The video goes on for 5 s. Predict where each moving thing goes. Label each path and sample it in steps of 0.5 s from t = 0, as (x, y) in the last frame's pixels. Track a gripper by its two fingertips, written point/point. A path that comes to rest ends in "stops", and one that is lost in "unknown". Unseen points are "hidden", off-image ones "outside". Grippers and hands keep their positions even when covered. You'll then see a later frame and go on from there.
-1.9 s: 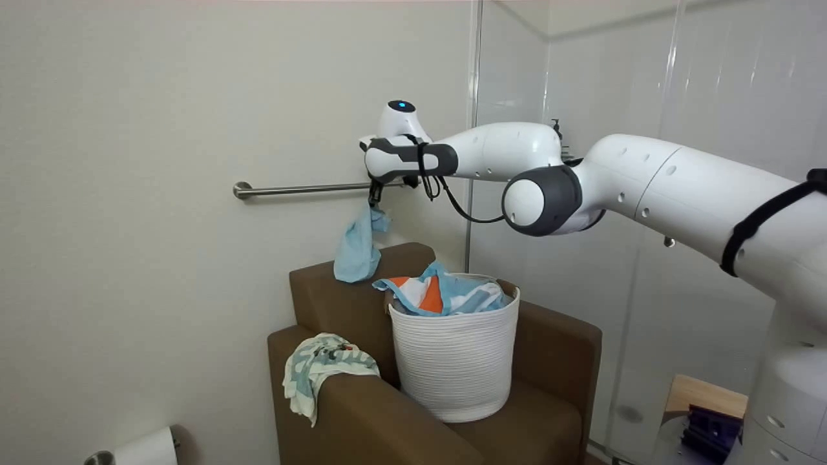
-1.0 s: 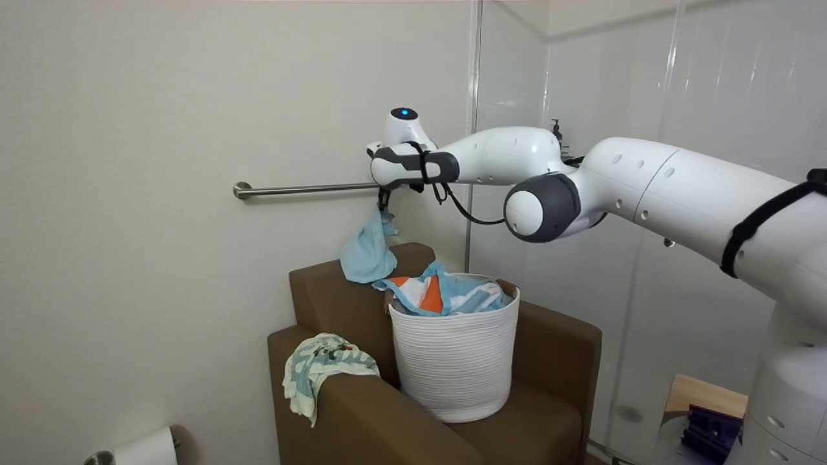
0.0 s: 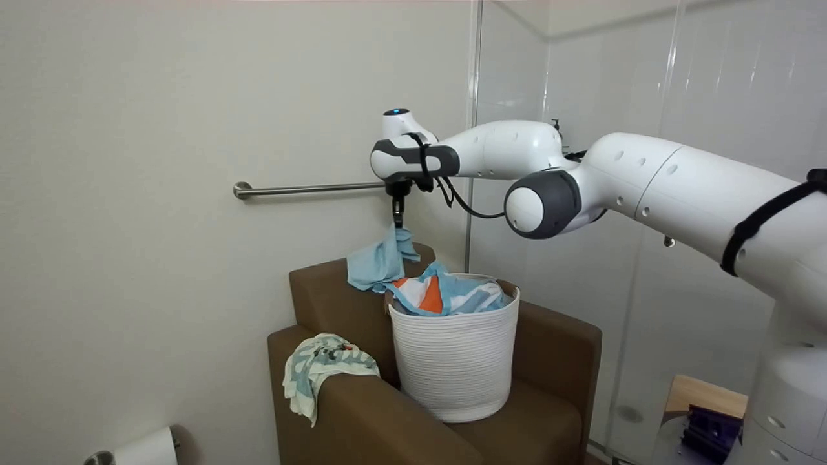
light blue cloth: (381, 262) (381, 262) (382, 265) (384, 268) (385, 271) (386, 274) (386, 274) (389, 275) (394, 279) (399, 284) (401, 289)
gripper: (400, 226)/(400, 227) (401, 225)/(401, 225) (400, 233)/(400, 234) (405, 243)/(405, 243) (412, 253)/(411, 254) (420, 264)/(419, 265) (425, 275)/(425, 276) (428, 285)/(428, 285) (430, 296)/(429, 297) (427, 303)/(427, 304) (428, 310)/(428, 310)

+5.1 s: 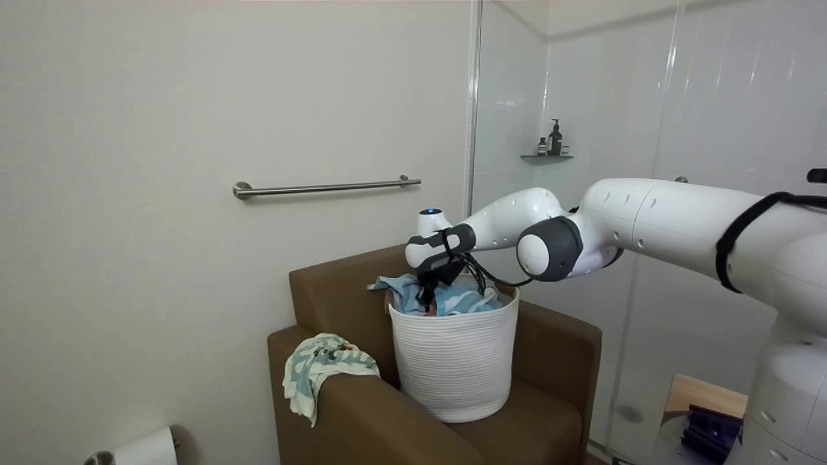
gripper: (428, 310)/(428, 311) (429, 313)/(428, 314) (427, 316)/(427, 317) (425, 320)/(424, 320) (424, 323)/(421, 328) (425, 323)/(421, 331) (425, 323)/(421, 331) (424, 322)/(420, 330) (422, 311)/(414, 327) (417, 301)/(407, 318) (413, 293)/(404, 311)

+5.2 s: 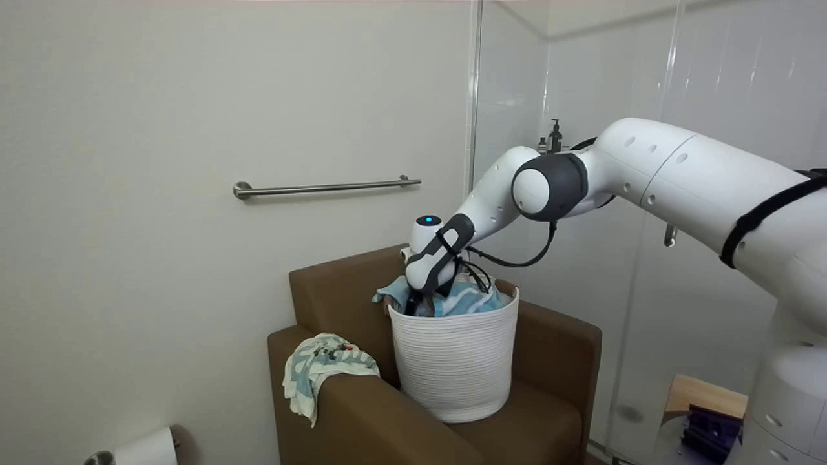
gripper: (419, 300)/(411, 318) (439, 313)/(433, 331) (446, 311)/(441, 329) (444, 301)/(437, 319) (432, 283)/(424, 302) (415, 274)/(407, 295) (399, 275)/(394, 297) (387, 285)/(383, 309) (372, 295)/(368, 320) (362, 305)/(362, 331) (350, 308)/(351, 335)

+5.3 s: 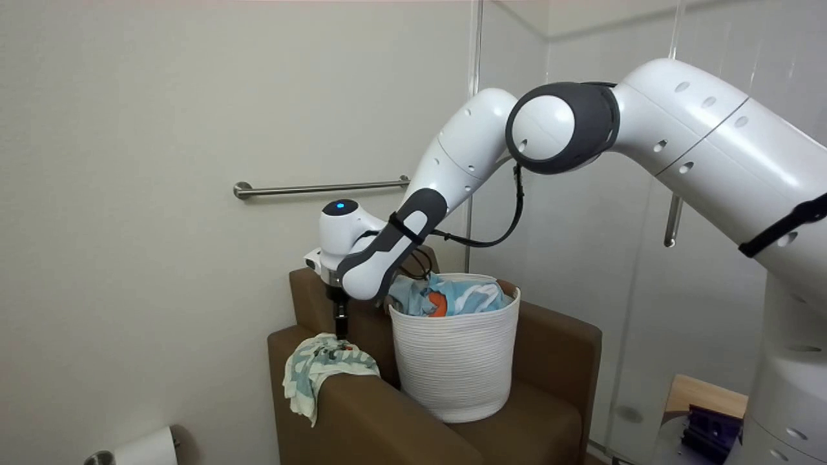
cream and teal patterned cloth: (323, 368) (323, 368) (323, 368) (323, 368) (323, 368) (323, 368) (323, 368) (322, 367) (321, 367) (323, 363) (338, 350)
gripper: (341, 311)/(342, 337) (335, 317)/(335, 344) (337, 331)/(339, 358) (338, 336)/(342, 362) (337, 339)/(343, 364) (336, 338)/(343, 363) (336, 345)/(342, 362) (339, 352)/(341, 357) (339, 353)/(340, 354) (337, 339)/(338, 341) (339, 315)/(340, 316)

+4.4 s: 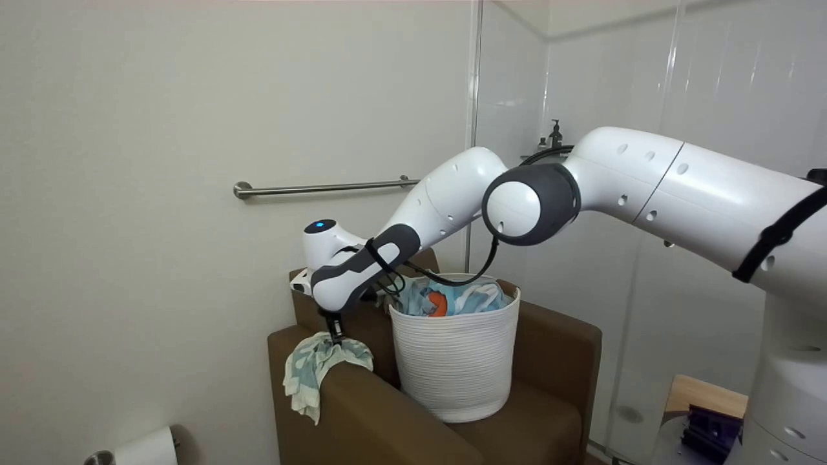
cream and teal patterned cloth: (320, 366) (335, 353) (350, 340) (366, 327) (385, 314) (418, 293) (457, 282) (451, 285) (433, 293) (427, 300) (423, 305)
gripper: (338, 344)/(338, 345) (338, 318)/(338, 320) (357, 310)/(358, 311) (386, 294)/(386, 295) (406, 279)/(407, 280) (439, 258)/(440, 259) (470, 246)/(470, 247) (461, 249)/(461, 250) (433, 264)/(432, 265) (428, 261)/(427, 268) (431, 253)/(427, 270)

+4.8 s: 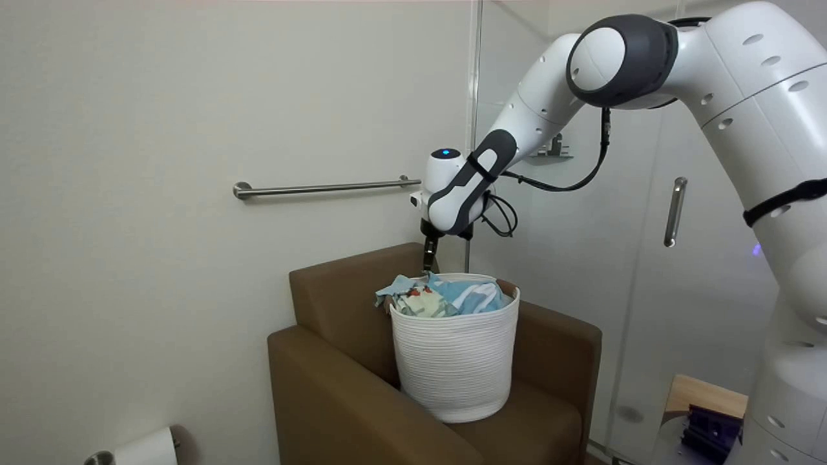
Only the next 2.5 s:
gripper: (430, 256)/(427, 269) (432, 251)/(428, 270) (441, 258)/(438, 278) (466, 275)/(463, 295) (479, 284)/(476, 305) (482, 286)/(478, 307)

